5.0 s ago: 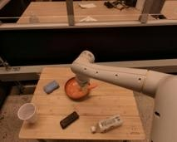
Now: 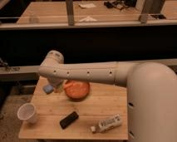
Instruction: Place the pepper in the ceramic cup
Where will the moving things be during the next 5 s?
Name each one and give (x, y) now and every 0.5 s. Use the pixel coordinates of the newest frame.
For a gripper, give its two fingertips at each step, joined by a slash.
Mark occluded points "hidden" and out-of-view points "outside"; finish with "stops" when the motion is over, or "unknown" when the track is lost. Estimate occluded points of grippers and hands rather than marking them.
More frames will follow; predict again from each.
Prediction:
orange pepper: (64, 87) (61, 88) (58, 89) (55, 91) (51, 92) (48, 93) (45, 95) (42, 96) (38, 97) (35, 98) (32, 100)
robot gripper: (59, 92)/(59, 86) (56, 94)/(56, 88) (53, 95)/(53, 89) (50, 96)/(50, 90) (47, 97)/(46, 92) (44, 99)/(43, 93) (41, 100)/(40, 94) (38, 101)/(37, 96) (35, 102)/(34, 97) (32, 104)/(31, 98) (29, 105)/(27, 99)

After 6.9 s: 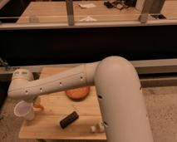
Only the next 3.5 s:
orange pepper: (38, 106) (38, 116) (37, 118) stops
robot gripper: (37, 106)/(30, 102) (34, 104)/(26, 102) (35, 105)/(26, 103) stops

